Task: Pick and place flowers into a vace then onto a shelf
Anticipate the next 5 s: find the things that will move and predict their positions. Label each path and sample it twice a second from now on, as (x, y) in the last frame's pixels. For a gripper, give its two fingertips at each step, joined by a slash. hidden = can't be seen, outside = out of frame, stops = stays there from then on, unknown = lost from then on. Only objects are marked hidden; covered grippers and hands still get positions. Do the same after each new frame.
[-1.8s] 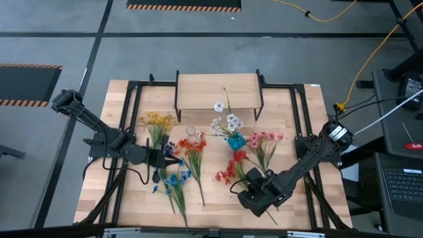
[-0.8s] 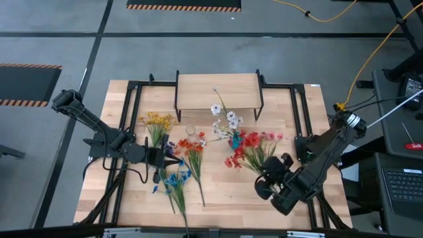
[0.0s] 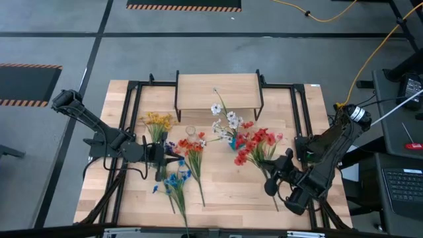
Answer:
red flower bunch: (256, 147) (258, 145) (258, 141) (258, 137) (261, 132) (264, 126) (259, 122) (250, 122) (241, 124) (236, 127) (236, 128)
robot's right gripper: (260, 161)/(260, 161) (260, 156)/(260, 156) (261, 149)/(262, 149) (265, 149)/(265, 149) (265, 140)/(265, 140) (256, 130)/(256, 130) (247, 126)/(247, 126) (242, 126)/(242, 126) (235, 132)/(235, 131) (233, 137)/(234, 132) (238, 138)/(239, 133)

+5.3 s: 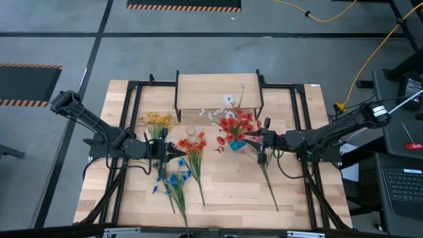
robot's right gripper: (243, 140)/(244, 134) (247, 145)/(248, 140) (253, 150)/(254, 148) (262, 164)/(262, 163) (267, 169)/(268, 167) (266, 172)/(271, 166) (265, 172)/(271, 167) (262, 172)/(268, 167) (259, 170)/(266, 165) (260, 169)/(265, 166) (262, 169)/(263, 169)

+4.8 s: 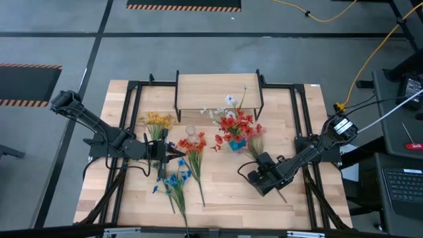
red flower bunch: (235, 129) (235, 129) (235, 129) (235, 129) (234, 128) (227, 129) stops
pink flower bunch: (258, 151) (264, 147) (271, 142) (274, 133) (270, 131) (264, 129) (241, 161) (221, 164) (215, 167) (250, 153) (245, 137)
white flower bunch: (229, 115) (229, 115) (229, 115) (229, 115) (229, 115) (233, 115) (238, 115) stops
robot's right gripper: (262, 168)/(263, 167) (266, 166)/(266, 166) (274, 160)/(274, 160) (275, 151)/(275, 151) (270, 150)/(270, 150) (267, 151)/(267, 151) (259, 180)/(259, 180) (243, 177)/(243, 177) (232, 172)/(232, 172) (246, 157)/(246, 157) (241, 143)/(241, 143)

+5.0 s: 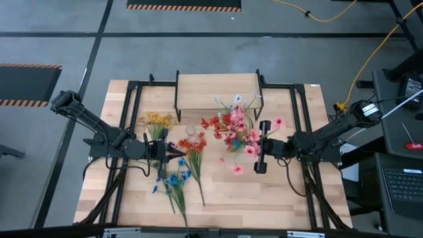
pink flower bunch: (245, 137) (245, 134) (246, 131) (245, 128) (242, 126) stops
robot's right gripper: (241, 143)/(241, 143) (233, 139)/(233, 139) (236, 138)/(236, 138) (243, 136)/(243, 136) (240, 132)/(240, 132) (238, 136)/(239, 133) (239, 139)/(240, 133) (244, 141)/(245, 135) (250, 145)/(250, 141) (253, 154)/(253, 153) (253, 155)/(253, 154)

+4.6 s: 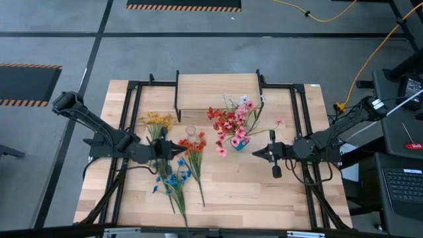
robot's left gripper: (188, 149)/(188, 149) (186, 164)/(186, 164) (179, 186)/(179, 186) (175, 192)/(177, 193) (174, 197)/(182, 199) (175, 202)/(184, 204) (175, 203)/(183, 204) (176, 197)/(184, 198) (176, 193)/(183, 195) (174, 188)/(181, 191) (173, 187)/(180, 191)

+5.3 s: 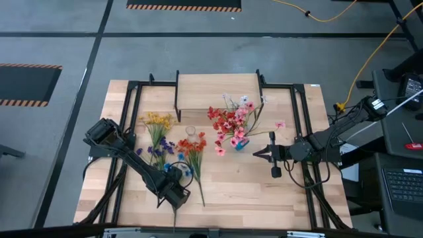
blue flower bunch: (174, 184) (174, 184) (174, 184) (174, 183) (175, 183) (176, 183) (172, 178) (170, 170) (169, 157) (178, 152) (180, 149)
robot's left gripper: (172, 187)/(180, 192) (172, 191)/(180, 195) (172, 193)/(180, 197) (170, 193)/(175, 196) (172, 192)/(173, 192) (174, 192)/(174, 192) (166, 192)/(167, 192) (168, 179)/(168, 179) (169, 161)/(169, 161) (175, 148)/(175, 149) (177, 151)/(177, 151)

